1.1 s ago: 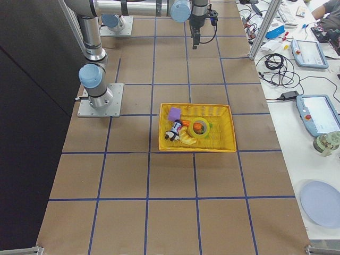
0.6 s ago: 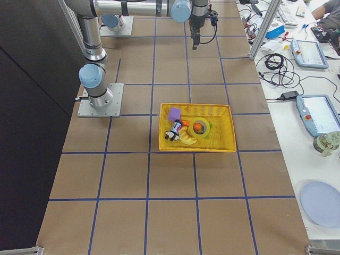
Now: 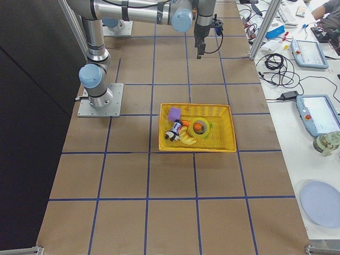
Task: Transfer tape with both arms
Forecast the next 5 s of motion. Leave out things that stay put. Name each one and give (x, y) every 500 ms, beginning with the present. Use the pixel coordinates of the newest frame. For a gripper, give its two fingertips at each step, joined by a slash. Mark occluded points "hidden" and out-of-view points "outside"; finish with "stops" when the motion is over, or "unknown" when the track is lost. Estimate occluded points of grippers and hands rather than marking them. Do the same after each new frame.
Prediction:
yellow tape roll: (199, 127) (199, 127) (199, 127) (199, 127) (199, 127) (199, 120) (200, 89) (195, 70) (187, 60) (179, 51) (176, 48)
right gripper: (199, 59)/(200, 57) (206, 91)/(208, 89) (210, 113)/(211, 111) (207, 124)/(209, 121) (204, 126)/(206, 124) (202, 118)/(204, 116) (200, 84)/(201, 82) (195, 63)/(196, 61) (187, 52)/(189, 51) (180, 42)/(181, 40) (185, 41)/(187, 39)

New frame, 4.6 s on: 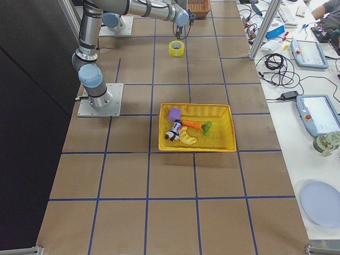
yellow tape roll: (176, 48) (176, 48) (176, 48) (177, 48) (182, 43) (188, 13) hidden hidden hidden hidden hidden
right gripper: (177, 39)/(179, 37) (189, 42)/(190, 40) (196, 45)/(196, 43) (194, 50)/(194, 48) (193, 53)/(193, 50) stops

